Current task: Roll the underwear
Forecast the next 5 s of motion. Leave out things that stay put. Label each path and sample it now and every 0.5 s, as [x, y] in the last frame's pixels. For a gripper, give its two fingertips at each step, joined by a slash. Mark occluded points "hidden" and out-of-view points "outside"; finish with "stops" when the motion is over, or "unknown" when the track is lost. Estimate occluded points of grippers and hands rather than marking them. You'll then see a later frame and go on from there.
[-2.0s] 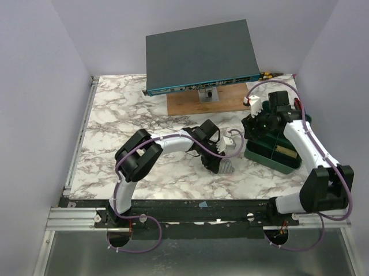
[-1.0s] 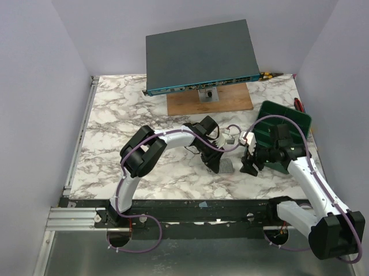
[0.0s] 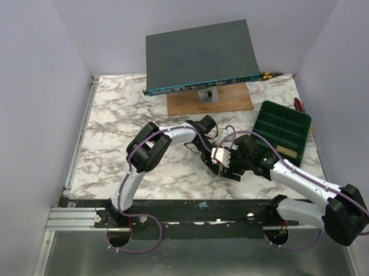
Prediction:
grey striped underwear: [219, 168] [217, 170] [215, 171] [213, 173] [212, 173] [211, 174] [211, 175] [216, 176] [227, 150] [254, 126] [261, 123]
robot's left gripper: [215, 173]/[216, 175] [214, 177]/[215, 177] [213, 177]/[215, 178] [213, 178]/[214, 178] [213, 177]/[214, 178] [211, 178]/[212, 178] [206, 174]/[212, 176] [194, 161]/[203, 165] [179, 150]/[189, 155] [176, 147]/[187, 154] [176, 148]/[187, 154]
robot's right gripper: [226, 175]/[228, 160] [224, 177]/[225, 161] [222, 181]/[222, 166] [220, 177]/[219, 166] [219, 178]/[218, 167] [218, 174]/[217, 170] [219, 175]/[218, 171] [226, 178]/[226, 173] [235, 152]/[237, 147] [270, 126]/[274, 122] [272, 124]/[275, 120]

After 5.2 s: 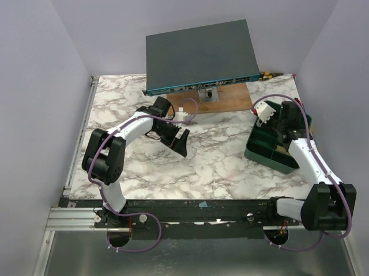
grey striped underwear: [262, 123] [262, 126] [262, 128] [262, 128] [262, 128] hidden hidden hidden [266, 129] stops
robot's left gripper: [176, 148]/[186, 155] [177, 148]/[187, 155] [177, 148]/[187, 155] [177, 148]/[187, 155] [178, 144]/[187, 152] [176, 142]/[185, 152] [175, 139]/[184, 150] stops
robot's right gripper: [273, 124]/[277, 120] [270, 130]/[273, 126] [270, 131]/[273, 127] [268, 132]/[269, 128] [266, 134]/[268, 130] [265, 137]/[266, 133] [265, 137]/[267, 132] [266, 138]/[269, 128] [267, 138]/[270, 128] [268, 136]/[271, 127] [270, 133]/[272, 129]

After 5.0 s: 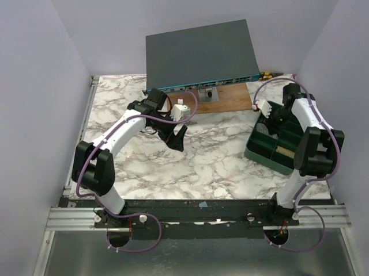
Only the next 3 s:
robot's left gripper: [174, 138]/[183, 150] [175, 138]/[183, 150] [174, 138]/[183, 150] [169, 133]/[179, 147] [139, 110]/[157, 123] [114, 112]/[139, 120] [111, 114]/[135, 120]
robot's right gripper: [270, 133]/[272, 129] [270, 137]/[271, 133] [269, 131]/[274, 122] [270, 122]/[282, 111] [270, 103]/[292, 97] [263, 111]/[284, 107] [262, 112]/[282, 107]

